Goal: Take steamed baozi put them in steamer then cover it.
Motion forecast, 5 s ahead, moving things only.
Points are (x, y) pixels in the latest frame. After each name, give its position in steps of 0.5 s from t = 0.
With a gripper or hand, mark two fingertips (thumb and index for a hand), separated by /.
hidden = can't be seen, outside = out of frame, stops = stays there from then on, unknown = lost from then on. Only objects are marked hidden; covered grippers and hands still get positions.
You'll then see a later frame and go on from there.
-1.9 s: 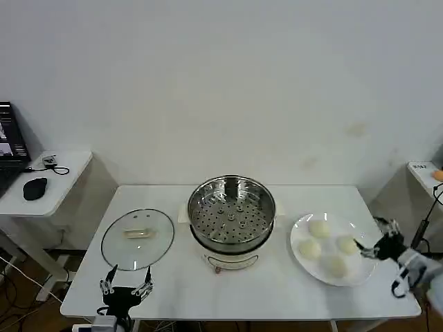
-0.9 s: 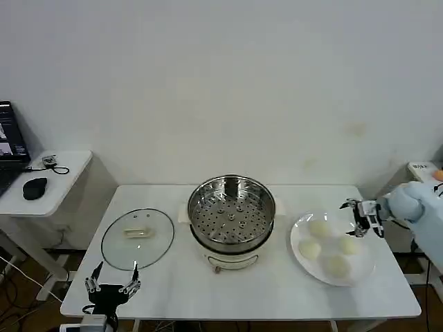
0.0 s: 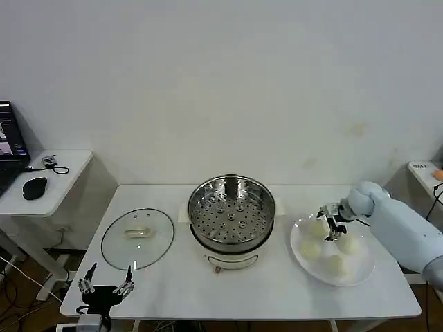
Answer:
white baozi: (319, 229) (319, 225) (315, 207) (292, 177) (250, 177) (233, 190) (229, 195) stops
human hand: outside outside outside outside outside (47, 190)/(64, 186) (52, 191)/(66, 188) (61, 192)/(70, 192) stops
robot's left gripper: (101, 260)/(131, 262) (101, 258)/(130, 261) (101, 258)/(130, 260) (95, 257)/(125, 259) (87, 257)/(117, 258) (83, 258)/(114, 259) (82, 258)/(113, 258) (82, 258)/(112, 258) (89, 251)/(119, 253) (102, 240)/(132, 244) (103, 240)/(132, 244)
robot's right gripper: (321, 241)/(315, 223) (320, 237)/(316, 224) (321, 217)/(317, 203) (288, 176)/(282, 162) (247, 190)/(236, 177) (237, 200)/(224, 192) (235, 204)/(221, 197) (237, 202)/(218, 194) (246, 188)/(227, 176) (310, 205)/(297, 184) (334, 249)/(326, 226)

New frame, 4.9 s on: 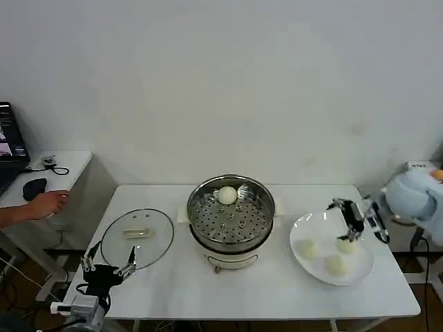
white baozi: (309, 249) (309, 249) (309, 249) (309, 248) (312, 237) (300, 201) (253, 188) (219, 199) (206, 211) (204, 214) (204, 214)
human hand: (60, 193)/(69, 194) (58, 190)/(69, 194) (60, 192)/(70, 193) (60, 192)/(70, 193) (60, 192)/(70, 193) (60, 192)/(70, 193) (60, 192)/(70, 193) (60, 192)/(70, 193) (60, 192)/(70, 193) (57, 189)/(70, 188) (43, 180)/(58, 180)
robot's left gripper: (104, 239)/(134, 243) (95, 243)/(125, 246) (92, 243)/(122, 247) (91, 244)/(121, 248) (90, 244)/(120, 247) (91, 238)/(122, 242) (82, 237)/(113, 240) (74, 236)/(106, 238) (71, 237)/(103, 239) (73, 236)/(105, 238) (78, 233)/(110, 236)
robot's right gripper: (334, 242)/(325, 219) (326, 259)/(319, 236) (312, 260)/(306, 239) (307, 257)/(302, 241) (311, 250)/(306, 234) (306, 211)/(301, 193) (248, 195)/(244, 177) (211, 216)/(208, 198) (202, 222)/(201, 205) (203, 224)/(201, 203) (223, 208)/(219, 186)

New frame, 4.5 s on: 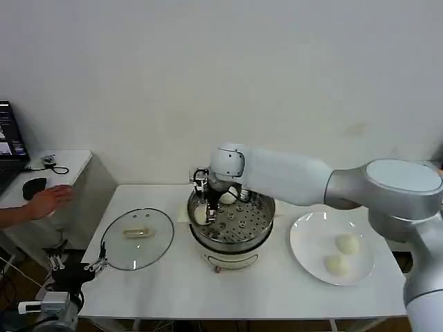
white baozi: (336, 265) (336, 265) (336, 265) (336, 265) (336, 265) (336, 265) (337, 265) (331, 241) (317, 201) (267, 195) (243, 205)
human hand: (55, 189)/(71, 186) (43, 180)/(57, 180) (31, 175)/(46, 176) (27, 181)/(44, 177) stops
robot's left gripper: (73, 236)/(105, 238) (78, 233)/(110, 235) (90, 236)/(121, 240) (96, 241)/(125, 245) (93, 246)/(123, 249) (92, 247)/(122, 250) (92, 247)/(122, 250) (92, 245)/(122, 248) (88, 244)/(118, 247) (78, 244)/(110, 246) (70, 248)/(102, 249)
robot's right gripper: (203, 224)/(201, 203) (227, 207)/(222, 185) (292, 215)/(286, 192) (336, 251)/(329, 228) (344, 270)/(336, 247) (339, 276)/(331, 254) (336, 275)/(329, 258) (338, 266)/(331, 249) (322, 216)/(315, 198) (268, 201)/(258, 184) (233, 224)/(220, 209)

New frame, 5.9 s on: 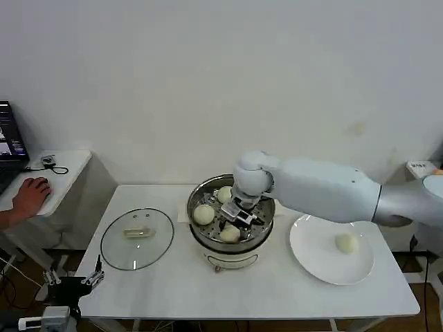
white baozi: (347, 243) (347, 243) (347, 243) (347, 243) (347, 243) (347, 243) (347, 243) (347, 243) (345, 233) (329, 205) (278, 181)
robot's left gripper: (68, 249)/(100, 250) (70, 247)/(102, 249) (76, 243)/(108, 245) (86, 239)/(116, 242) (90, 240)/(120, 243) (87, 243)/(117, 246) (87, 245)/(116, 248) (86, 246)/(116, 248) (86, 244)/(116, 247) stops
robot's right gripper: (239, 249)/(219, 235) (241, 240)/(221, 225) (250, 204)/(236, 184) (317, 204)/(310, 182) (353, 239)/(347, 217) (355, 251)/(350, 230) (348, 255)/(343, 235) (347, 255)/(343, 239) (348, 249)/(343, 232) (333, 217)/(329, 199) (278, 194)/(275, 175)

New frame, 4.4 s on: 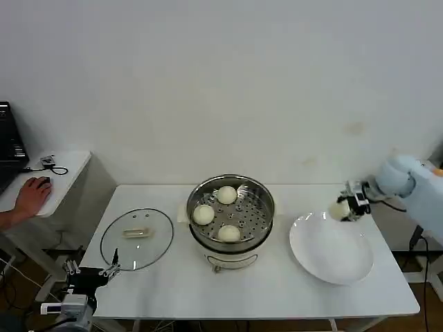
white baozi: (339, 210) (288, 185) (251, 192) (248, 206) (250, 210) (251, 212) stops
human hand: (27, 181)/(44, 177) (24, 182)/(40, 178) (21, 184)/(37, 179) (21, 184)/(37, 179) (21, 184)/(38, 179) (21, 184)/(38, 179) (21, 184)/(38, 179) (26, 183)/(44, 178) (28, 182)/(46, 178) (28, 182)/(46, 178) (36, 175)/(47, 177)
robot's left gripper: (88, 242)/(117, 245) (86, 242)/(116, 244) (85, 242)/(115, 245) (84, 243)/(113, 245) (83, 243)/(112, 245) (81, 243)/(111, 246) (83, 241)/(113, 244) (97, 239)/(126, 244) (99, 232)/(126, 241) (125, 233)/(138, 246) (132, 226)/(140, 240)
robot's right gripper: (339, 224)/(335, 207) (291, 197)/(288, 178) (245, 204)/(244, 185) (245, 218)/(245, 201) (250, 223)/(248, 206) (251, 221)/(249, 200) (250, 208)/(251, 185) (251, 176)/(264, 154) (304, 176)/(329, 166) (346, 223)/(373, 219) (351, 240)/(379, 238)

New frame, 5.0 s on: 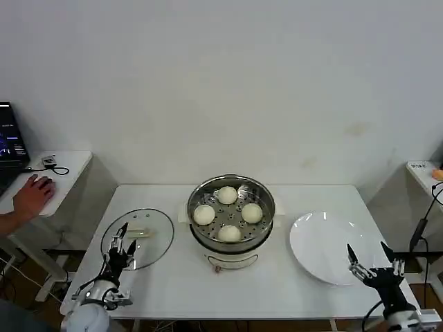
round glass lid: (138, 239) (138, 239) (138, 239) (138, 239) (132, 234) (123, 215) (147, 201) (178, 197) (215, 205) (228, 208) (231, 210)
human hand: (36, 175)/(47, 177) outside outside outside outside outside outside outside (30, 180)/(48, 177) (29, 177)/(44, 175) (28, 182)/(47, 179)
robot's left gripper: (132, 226)/(140, 240) (135, 221)/(141, 235) (135, 213)/(141, 227) (138, 217)/(138, 217) (135, 215)/(135, 215) (125, 195)/(125, 195) (135, 172)/(135, 172) (180, 170)/(180, 170) (220, 179)/(220, 179) (232, 183)/(232, 183) (234, 184)/(234, 184)
robot's right gripper: (351, 240)/(379, 238) (355, 245)/(384, 244) (354, 248)/(382, 247) (354, 248)/(382, 248) (349, 246)/(377, 245) (337, 247)/(364, 245) (327, 248)/(353, 244) (313, 249)/(338, 245) (303, 253)/(328, 248) (299, 254)/(323, 249) (294, 257)/(318, 252)

